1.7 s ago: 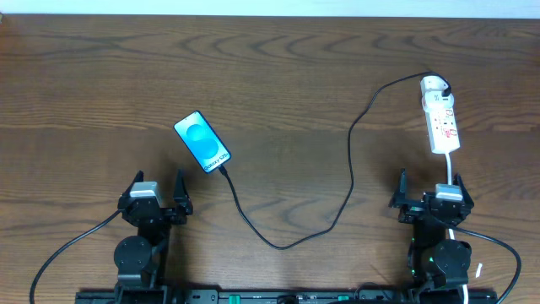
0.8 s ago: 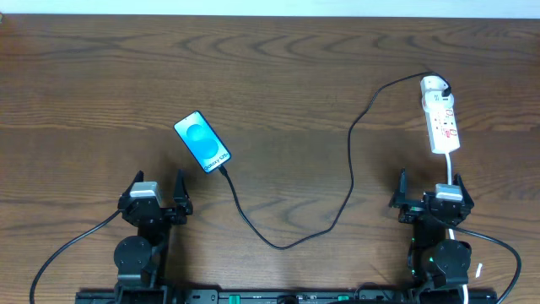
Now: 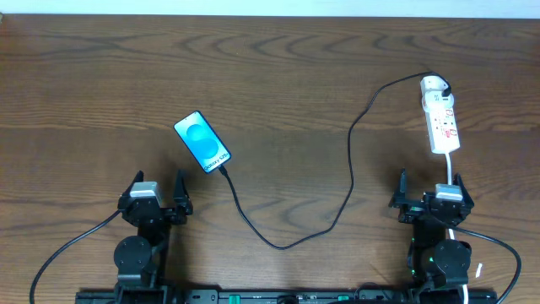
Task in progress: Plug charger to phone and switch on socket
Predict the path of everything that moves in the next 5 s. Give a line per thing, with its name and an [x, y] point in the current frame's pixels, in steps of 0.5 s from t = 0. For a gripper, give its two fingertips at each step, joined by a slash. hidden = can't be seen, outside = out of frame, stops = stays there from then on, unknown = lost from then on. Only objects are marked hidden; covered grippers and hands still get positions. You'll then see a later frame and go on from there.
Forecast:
robot's right gripper: [404, 170]/[454, 175] [404, 170]/[454, 175] [404, 170]/[454, 175] [404, 170]/[454, 175] [404, 170]/[454, 175] [404, 170]/[454, 175] [405, 169]/[454, 174] [403, 170]/[453, 173] [407, 127]/[461, 126] [437, 88]/[492, 92] [464, 90]/[512, 104]

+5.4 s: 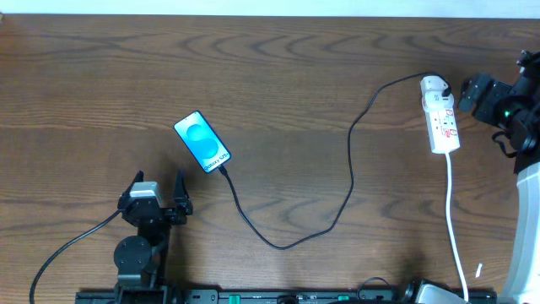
robot's right gripper: [465, 83]/[510, 101] [471, 74]/[515, 92] [461, 84]/[501, 96] [443, 96]/[477, 105] [436, 99]/[468, 107] [433, 96]/[463, 103] [429, 101]/[460, 107] [426, 103]/[457, 109] [427, 99]/[458, 105] [418, 100]/[449, 105] [417, 99]/[449, 105]

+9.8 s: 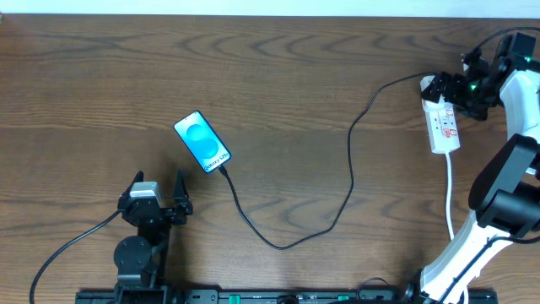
robot's right gripper: [424, 94]/[457, 107] [447, 77]/[487, 89] [451, 74]/[496, 81] [421, 101]/[466, 103] [407, 127]/[448, 125] [390, 153]/[430, 148] [383, 168]/[421, 167] [386, 164]/[426, 162] [385, 157]/[432, 151] [382, 168]/[428, 164] [383, 175]/[428, 172]

